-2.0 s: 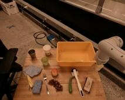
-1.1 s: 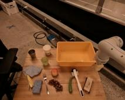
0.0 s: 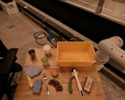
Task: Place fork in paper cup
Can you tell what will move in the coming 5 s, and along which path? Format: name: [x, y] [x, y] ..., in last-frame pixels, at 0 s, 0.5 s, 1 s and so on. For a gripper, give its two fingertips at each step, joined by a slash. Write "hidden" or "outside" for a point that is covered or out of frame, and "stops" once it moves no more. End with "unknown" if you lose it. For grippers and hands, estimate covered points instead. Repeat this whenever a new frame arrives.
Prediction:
robot's right gripper: [97, 71]/[94, 59] [97, 71]/[94, 59] [97, 71]/[94, 59] [94, 70]/[90, 58] [81, 71]/[76, 59] [81, 71]/[76, 59] [75, 71]/[69, 59] [60, 72]/[53, 61] [50, 74]/[41, 65] [50, 74]/[41, 65] [48, 75]/[40, 67]

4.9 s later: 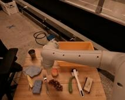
metal fork: [46, 84] [46, 84] [46, 84] [46, 84] [46, 86] [43, 87] [39, 87] [38, 82] [43, 69] [49, 57] [50, 52]
blue sponge: [37, 87] [37, 87] [37, 87] [37, 87] [37, 87] [35, 86] [33, 86] [31, 85] stops
yellow banana peel: [30, 82] [30, 82] [30, 82] [30, 82] [30, 82] [29, 80] [28, 78] [27, 77] stops
robot's right gripper: [49, 75]/[41, 66] [47, 77]/[39, 69] [45, 80]/[38, 72] [47, 80]/[40, 73] [48, 80]/[44, 75] [47, 77]/[46, 77] [44, 78]/[44, 77] [42, 73]/[41, 73] [47, 62]/[46, 61] [53, 49]/[52, 49] [54, 44]/[53, 43]

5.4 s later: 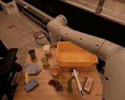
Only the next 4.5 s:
metal fork: [50, 51] [54, 51] [54, 44] [52, 37] [50, 38] [50, 40] [50, 42] [50, 45] [50, 47] [49, 48]
robot's right gripper: [54, 44]/[53, 43] [57, 45]/[57, 44] [58, 37]/[58, 37] [56, 29]/[56, 28] [55, 30]/[54, 30] [54, 33]/[54, 32] [55, 35]/[54, 35] [54, 38]/[54, 38] [54, 42]/[53, 39] [55, 46]/[51, 38]

